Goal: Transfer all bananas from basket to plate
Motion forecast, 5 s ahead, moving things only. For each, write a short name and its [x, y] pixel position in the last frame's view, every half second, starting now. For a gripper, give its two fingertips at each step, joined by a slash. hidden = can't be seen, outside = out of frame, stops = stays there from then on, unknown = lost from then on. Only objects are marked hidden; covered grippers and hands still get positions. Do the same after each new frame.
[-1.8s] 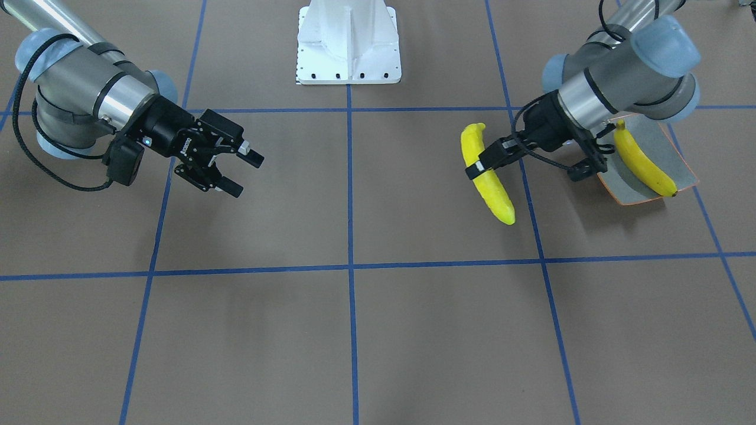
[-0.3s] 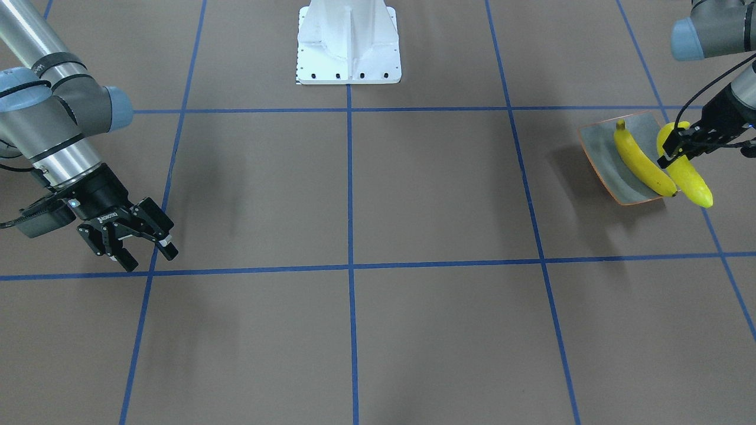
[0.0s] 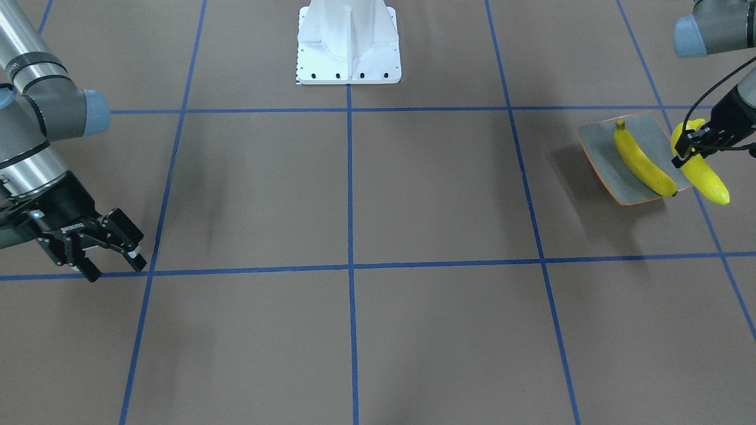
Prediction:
yellow banana: [698, 163] [693, 155] [687, 147] [681, 145] [676, 145] [669, 149] [660, 154] [652, 160] stops
robot's left gripper: [690, 162]/[675, 165] [702, 155]/[687, 159] [689, 145]/[674, 152] [677, 145]/[663, 152] [672, 145]/[658, 153] [673, 144]/[655, 155] [682, 139]/[647, 157] [672, 138]/[635, 153] [654, 146]/[615, 157] [644, 153]/[604, 162] [642, 155]/[603, 164]
robot's right gripper: [143, 268]/[101, 278] [88, 267]/[43, 277] [79, 260]/[34, 269] [76, 258]/[32, 267] [76, 258]/[31, 267] [77, 254]/[33, 263] [78, 249]/[34, 259] [53, 237]/[10, 246] outside outside outside

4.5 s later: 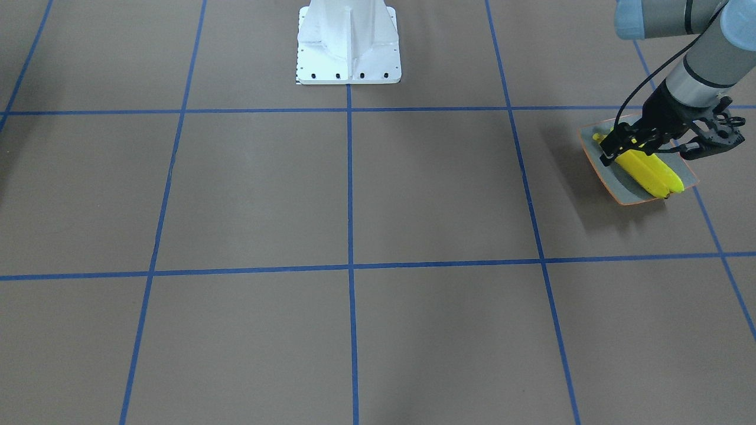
robot's left gripper: [644, 153]/[604, 162] [642, 155]/[603, 164] [642, 155]/[603, 165] [642, 156]/[603, 165] [640, 156]/[602, 167] [640, 156]/[602, 167] [639, 155]/[601, 166] [637, 155]/[600, 167] [633, 157]/[596, 168] [619, 170]/[582, 182] [590, 197]/[552, 208]

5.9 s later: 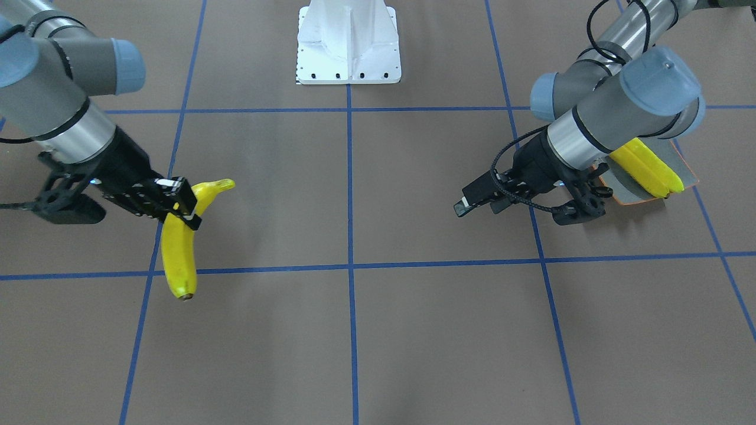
yellow banana: [183, 235] [229, 209] [276, 184] [322, 158] [336, 150] [343, 144] [344, 140] [364, 141] [390, 144] [487, 155] [566, 164]
robot's left gripper: [492, 210]/[459, 212] [447, 193]/[414, 187] [412, 179]/[381, 162] [379, 166]/[349, 144] [363, 162]/[333, 140] [360, 167]/[330, 146] [348, 166]/[329, 154] [345, 165]/[331, 156] [376, 170]/[363, 163] [494, 186]/[485, 184] [577, 188]/[569, 191]
robot's right gripper: [193, 226]/[174, 226] [278, 194]/[260, 199] [306, 166]/[289, 172] [330, 150]/[312, 158] [346, 140]/[328, 148] [350, 134]/[332, 143] [352, 131]/[334, 140] [356, 123]/[331, 138] [331, 119]/[295, 145] [272, 155]/[237, 175] [238, 177]/[204, 192]

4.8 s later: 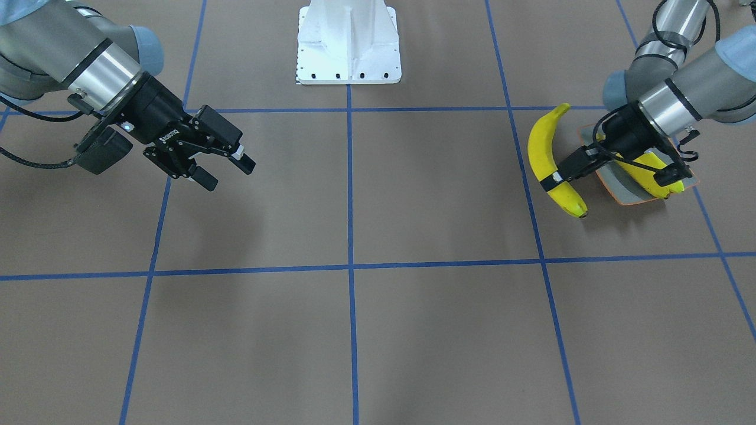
yellow banana: [550, 163] [585, 166] [617, 168] [627, 165] [635, 162] [630, 166] stops
robot's left gripper: [549, 187]/[541, 187] [602, 191]/[594, 197] [623, 184]/[615, 193] [630, 179]/[619, 187] [641, 174]/[629, 182] [638, 177]/[625, 186] [638, 178]/[626, 187] [650, 171]/[622, 189] [646, 163]/[616, 179] [633, 161]/[600, 171] [627, 163]/[593, 171]
robot's right gripper: [251, 170]/[216, 186] [229, 183]/[196, 196] [221, 190]/[186, 202] [218, 193]/[183, 205] [218, 192]/[183, 205] [217, 192]/[182, 204] [217, 192]/[182, 204] [218, 190]/[183, 203] [193, 189]/[160, 200] [66, 202]/[29, 208] outside

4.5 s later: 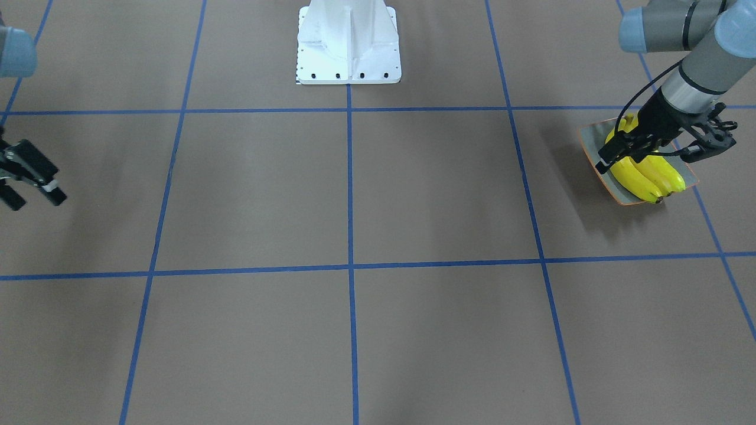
robot's left gripper: [633, 161]/[600, 171] [627, 163]/[593, 171] [622, 165]/[589, 175] stops
robot's right gripper: [63, 202]/[26, 207] outside outside outside outside outside outside outside outside outside outside

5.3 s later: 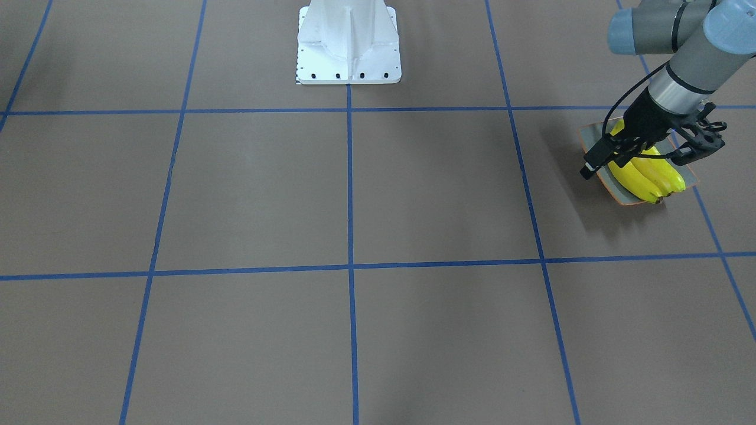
yellow banana: hidden hidden hidden hidden hidden hidden [246, 250] [294, 223] [342, 195] [379, 172] [381, 163]
robot's left gripper: [616, 166]/[584, 176] [615, 166]/[584, 177] [615, 167]/[584, 178] [608, 171]/[576, 181] [589, 189]/[558, 200] [564, 214]/[531, 225] [527, 233]/[499, 243] [484, 227]/[458, 234] [452, 212]/[428, 211] [431, 190]/[411, 181] [410, 167]/[392, 151]
robot's right gripper: outside outside outside outside outside [80, 261]/[63, 261] [258, 225]/[240, 228] [344, 181]/[325, 189] [378, 154]/[359, 165] [386, 141]/[368, 153] [388, 130]/[371, 144]

